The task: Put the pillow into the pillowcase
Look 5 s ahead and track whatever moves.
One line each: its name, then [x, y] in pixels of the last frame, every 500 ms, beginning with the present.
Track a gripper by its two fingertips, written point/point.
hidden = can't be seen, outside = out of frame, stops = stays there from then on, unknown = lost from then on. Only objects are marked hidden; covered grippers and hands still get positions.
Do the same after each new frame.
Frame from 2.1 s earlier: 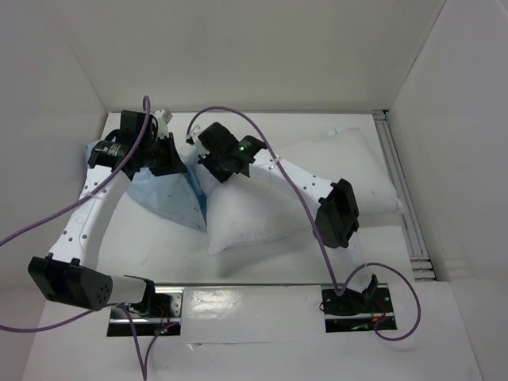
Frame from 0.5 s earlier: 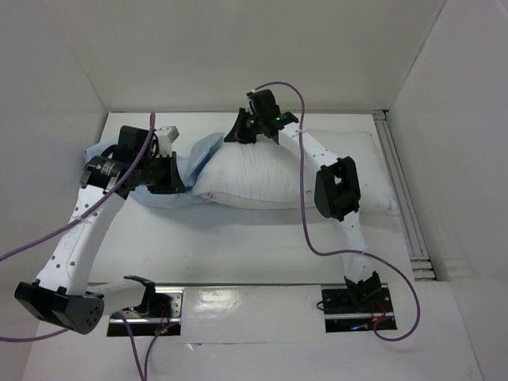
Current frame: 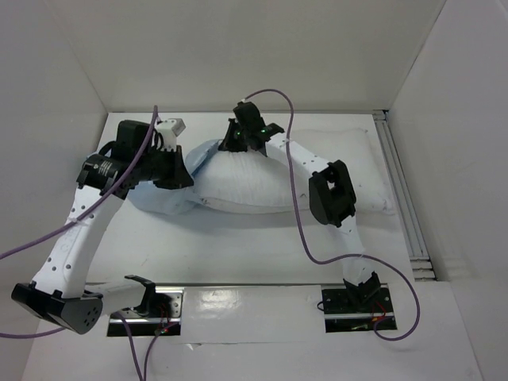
white pillow: [294, 171] [296, 178] [297, 179] [300, 182] [307, 186] [314, 192] stops
light blue pillowcase: [154, 175] [158, 190] [159, 191] [159, 187] [161, 188] [164, 191] [164, 191] [164, 191] [164, 191] [164, 189] [163, 183]
robot's left gripper: [193, 182]/[193, 182] [196, 165]/[212, 164] [208, 170]/[208, 170] [220, 136]/[220, 136] [234, 151]/[234, 151] [229, 151]/[241, 149] [212, 147]/[234, 145] [194, 209]/[215, 206] [208, 217]/[223, 214] [214, 212]/[214, 212] [215, 189]/[215, 189]
robot's right gripper: [220, 150]/[220, 150] [219, 157]/[219, 157] [219, 157]/[219, 157] [226, 161]/[226, 161] [229, 158]/[238, 160] [242, 156]/[268, 160] [250, 171]/[279, 169] [249, 177]/[278, 173] [244, 179]/[273, 173] [230, 216]/[254, 202] [241, 182]/[241, 182]

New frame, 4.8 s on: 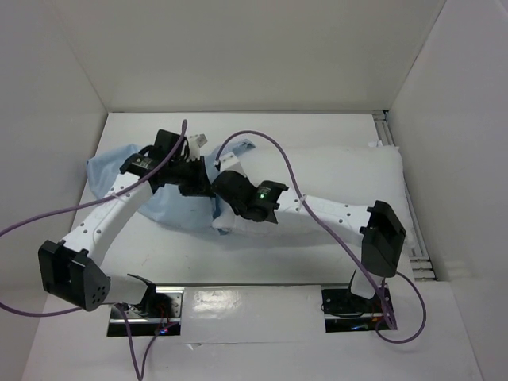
white pillow: [316, 193] [311, 190] [305, 189] [304, 190] [304, 190] [304, 190] [303, 190] [302, 190] [297, 187] [289, 181] [286, 192]
light blue pillowcase: [164, 186] [162, 179] [163, 176] [165, 181] [166, 183] [165, 183] [166, 182] [167, 181] [173, 179] [203, 157] [203, 157]
robot's left gripper: [215, 195]/[215, 195] [213, 193]/[213, 193] [213, 186]/[225, 183] [210, 164]/[214, 163] [211, 142]/[233, 142] [226, 145]/[233, 146] [237, 142]/[237, 142] [249, 144]/[249, 144] [256, 144]/[256, 144] [279, 131]/[279, 131] [234, 134]/[257, 135]
robot's right gripper: [242, 197]/[242, 197] [237, 175]/[237, 175] [219, 179]/[228, 176] [242, 166]/[270, 162] [284, 149]/[313, 151] [279, 167]/[305, 169] [287, 166]/[287, 166] [285, 157]/[313, 160] [294, 169]/[294, 169] [286, 151]/[286, 151] [286, 162]/[287, 163]

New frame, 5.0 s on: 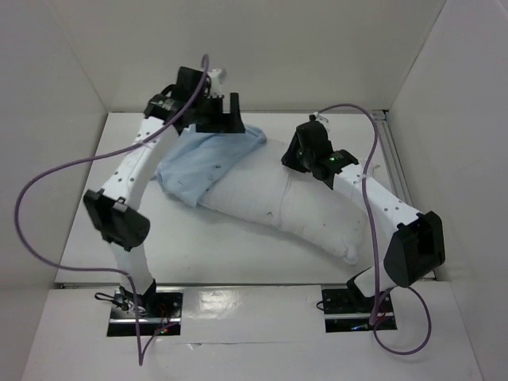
white pillow: [286, 193] [286, 194] [286, 194] [286, 194] [283, 177] [264, 168] [263, 181] [263, 176] [264, 168] [265, 161] [272, 173]
light blue pillowcase: [202, 157] [200, 156] [200, 156] [200, 155] [199, 145] [180, 168] [174, 200] [176, 193] [179, 187] [182, 180] [189, 166]
robot's left gripper: [221, 130]/[245, 130] [172, 205]/[198, 200] [177, 220]/[198, 212] [189, 202]/[189, 202] [215, 171]/[215, 171] [239, 155]/[239, 155] [211, 165]/[230, 165] [199, 139]/[221, 136] [202, 146]/[202, 146] [225, 131]/[225, 131] [271, 142]/[272, 142]
robot's right gripper: [281, 158]/[290, 161] [279, 141]/[305, 147] [281, 156]/[310, 158] [272, 192]/[299, 184] [272, 172]/[272, 172] [269, 140]/[269, 140] [252, 181]/[275, 178] [303, 135]/[331, 141] [310, 164]/[333, 173] [312, 151]/[312, 151] [313, 175]/[313, 175]

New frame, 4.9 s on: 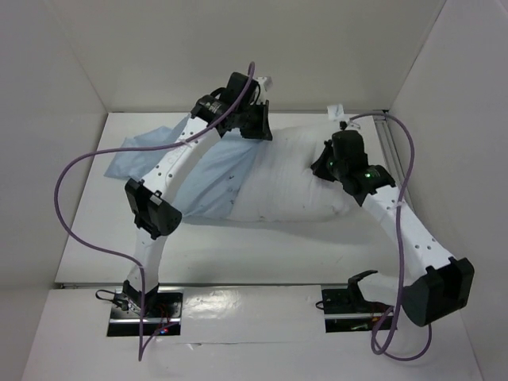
white pillow: [275, 173] [258, 169] [256, 169] [256, 169] [256, 169] [256, 169] [255, 171] [245, 168] [267, 185] [265, 196] [232, 157]
light blue pillowcase: [191, 167] [172, 161] [171, 160] [171, 160] [171, 160] [171, 160] [172, 160] [176, 189] [199, 221] [183, 206] [153, 157]
robot's left gripper: [272, 139]/[272, 139] [229, 143]/[255, 146] [183, 224]/[209, 223] [187, 219]/[207, 217] [186, 216]/[200, 213] [189, 212]/[189, 212] [215, 209]/[215, 209] [269, 178]/[269, 178] [268, 159]/[268, 159] [250, 157]/[250, 157] [212, 108]/[236, 108]
robot's right gripper: [313, 167]/[313, 167] [310, 155]/[335, 165] [318, 161]/[344, 170] [316, 162]/[342, 172] [315, 163]/[340, 172] [314, 164]/[340, 173] [307, 191]/[329, 199] [293, 173]/[293, 173] [326, 166]/[326, 166] [324, 192]/[324, 192] [299, 114]/[313, 130]

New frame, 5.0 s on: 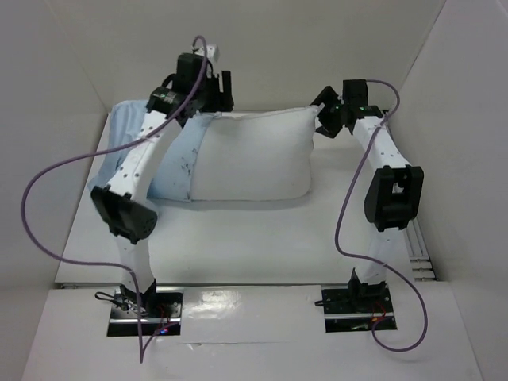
white pillow: [230, 155] [230, 134] [230, 133] [230, 132] [227, 131] [216, 135] [216, 152] [217, 166] [216, 164] [216, 163] [220, 152]
light blue pillowcase: [151, 153] [144, 156] [147, 148] [147, 145] [148, 144] [163, 142] [164, 151] [163, 157] [156, 152] [158, 152] [173, 142]
robot's left gripper: [210, 102]/[233, 102] [189, 123]/[213, 123] [181, 137]/[205, 137] [182, 142]/[195, 142] [187, 137]/[187, 137] [249, 125]/[249, 125] [244, 145]/[264, 147] [218, 103]/[245, 104] [209, 125]/[225, 129] [220, 125]/[220, 125] [249, 128]/[249, 128]
robot's right gripper: [302, 113]/[316, 129] [322, 113]/[342, 128] [290, 139]/[311, 146] [297, 137]/[317, 145] [294, 141]/[304, 145] [277, 144]/[277, 144] [276, 168]/[277, 168] [282, 174]/[305, 177] [285, 175]/[307, 181] [281, 173]/[300, 182] [263, 158]/[263, 158]

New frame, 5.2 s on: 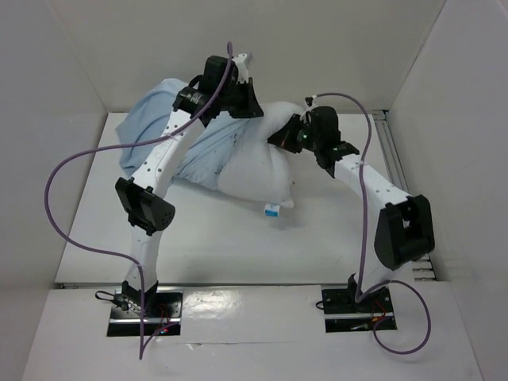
white pillow: [222, 144] [236, 149] [240, 150] [240, 150] [240, 150] [230, 142] [231, 144] [235, 150] [238, 157] [241, 163] [254, 162]
light blue pillowcase: [183, 135] [194, 132] [190, 133] [190, 133] [190, 132] [189, 133] [183, 147] [182, 153] [185, 154] [188, 155] [203, 144]
robot's left gripper: [265, 115]/[265, 115] [272, 145]/[287, 145] [204, 182]/[230, 185] [193, 194]/[217, 195] [200, 182]/[210, 181] [216, 177]/[216, 177] [273, 146]/[273, 146] [268, 143]/[268, 143] [265, 137]/[265, 137] [242, 118]/[263, 119] [228, 124]/[252, 127]
robot's right gripper: [267, 140]/[267, 140] [293, 159]/[293, 159] [309, 150]/[329, 162] [308, 170]/[328, 182] [295, 176]/[314, 187] [271, 190]/[281, 193] [274, 161]/[275, 161] [293, 162]/[293, 162] [298, 198]/[298, 198] [291, 155]/[300, 168] [333, 152]/[349, 169]

